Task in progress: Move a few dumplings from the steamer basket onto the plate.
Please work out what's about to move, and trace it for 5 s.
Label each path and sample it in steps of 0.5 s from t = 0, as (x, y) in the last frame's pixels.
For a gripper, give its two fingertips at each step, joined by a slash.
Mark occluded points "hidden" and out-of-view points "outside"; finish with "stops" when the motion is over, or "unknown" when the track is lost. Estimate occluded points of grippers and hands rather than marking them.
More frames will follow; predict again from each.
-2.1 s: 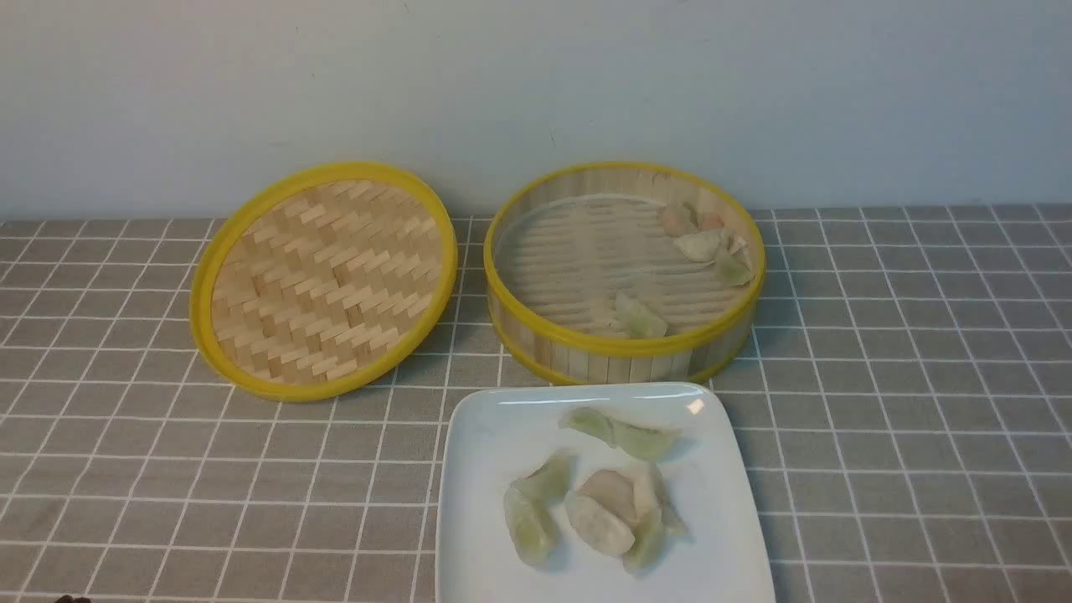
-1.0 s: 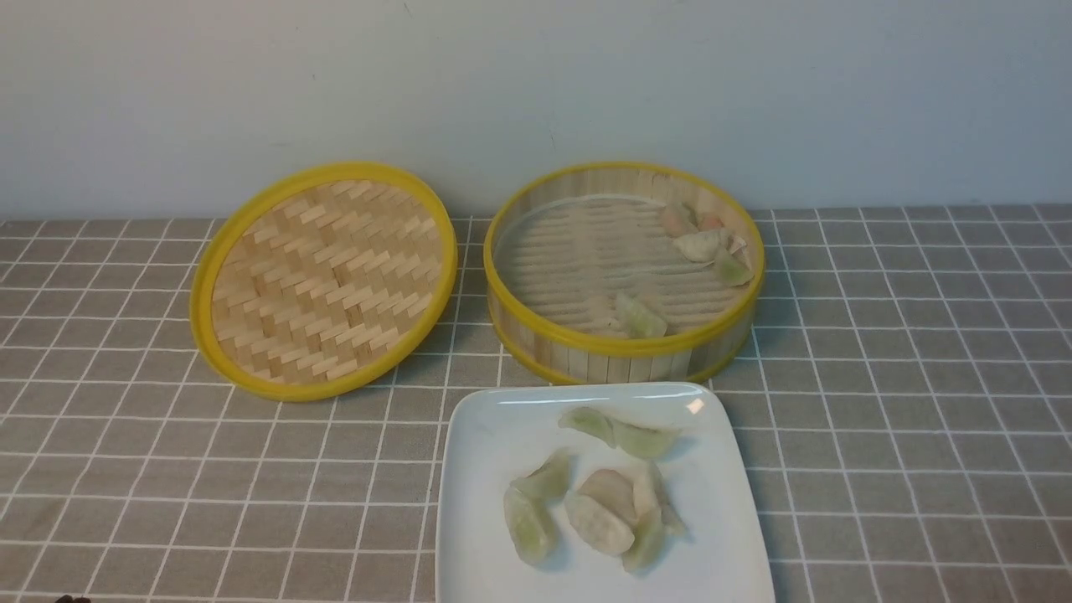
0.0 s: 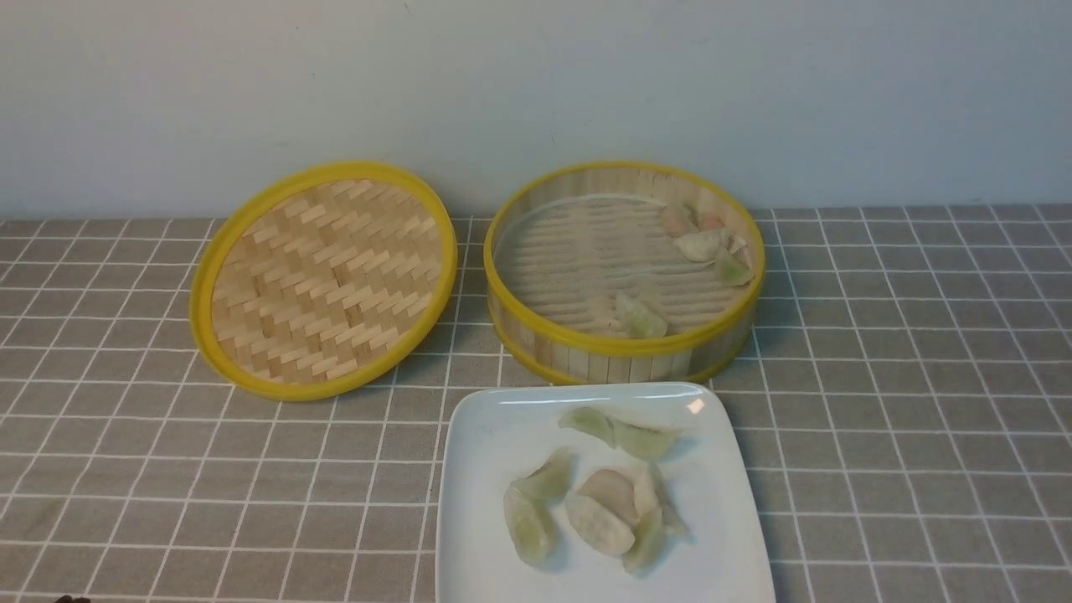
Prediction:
small green dumpling: (732, 266) (732, 266) (732, 266) (732, 265) (732, 264) (732, 263) (729, 266) (705, 272) (709, 273) (707, 262) (693, 240)
robot's right gripper: outside (964, 130)/(965, 130) (728, 170)/(734, 168) (692, 272)/(729, 254) (695, 283)/(735, 260) (703, 264)/(743, 238) (697, 282)/(736, 257) (579, 242)/(620, 221) (682, 259)/(725, 240) (684, 284)/(718, 276) (668, 250)/(704, 243)

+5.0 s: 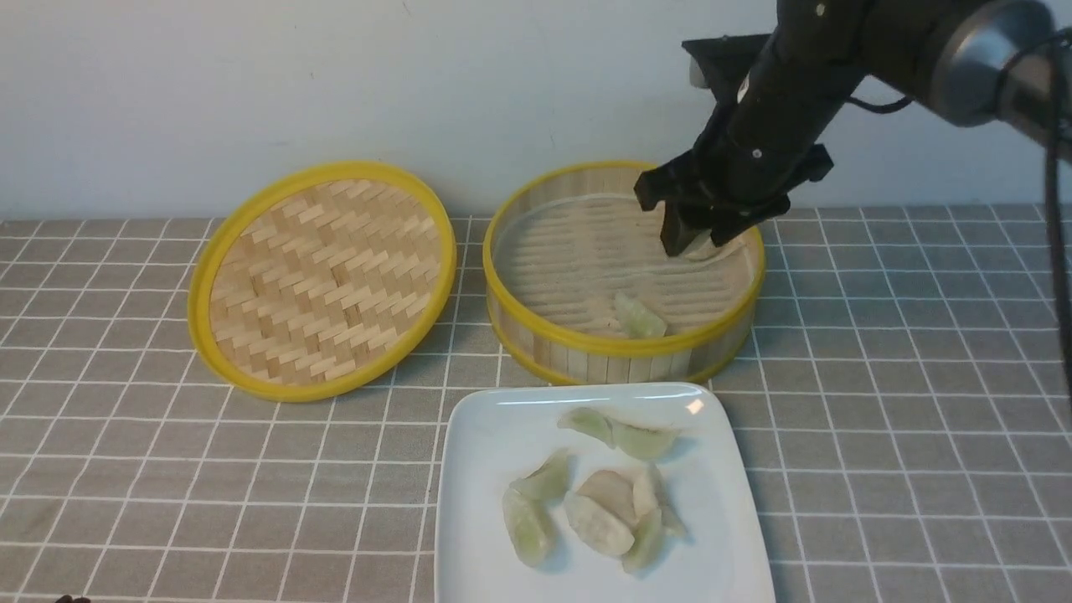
small green dumpling: (693, 240) (566, 467) (571, 479) stops
pale white dumpling: (699, 243) hidden hidden (699, 243) (699, 243) (707, 250) (711, 257) (712, 265) (698, 249) (697, 184) (729, 501)
robot's right gripper: (668, 250)/(704, 243) (560, 466)/(592, 441) (553, 441)/(612, 393) (624, 212)/(684, 184) (647, 206)/(698, 184) (655, 249)/(702, 221) (643, 257)/(691, 232) (686, 272)/(735, 245) (674, 265)/(713, 250) (669, 182)/(716, 171) (701, 502)/(747, 479)

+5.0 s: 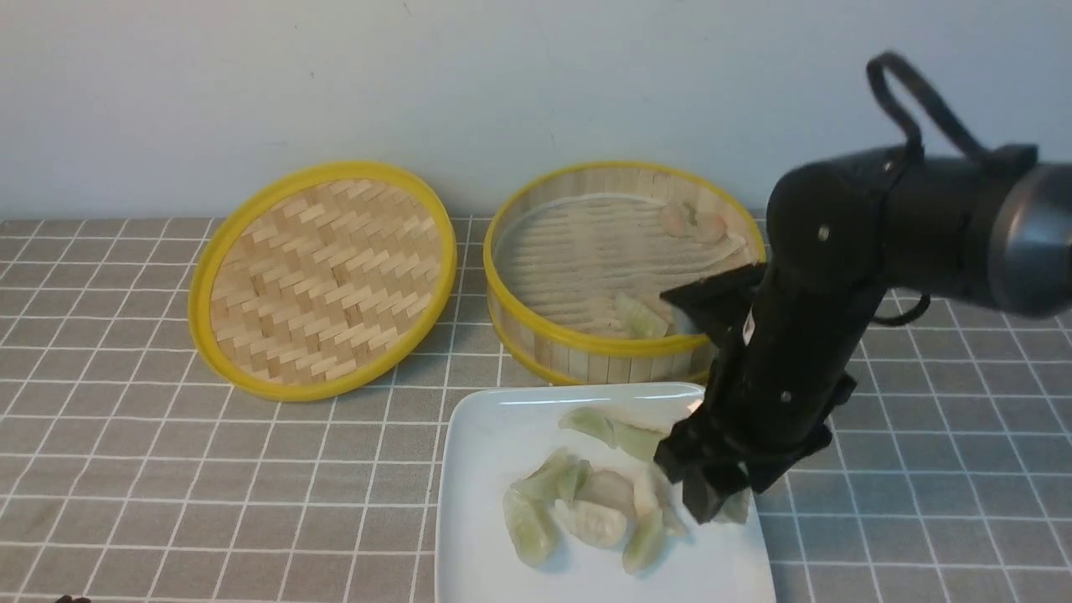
pale white dumpling: (729, 501) (695, 504) (702, 504) stops
robot's right gripper: (701, 502)/(747, 479) (660, 485)/(722, 456) (704, 401)/(729, 390) (976, 112)/(976, 112) outside outside outside outside stops

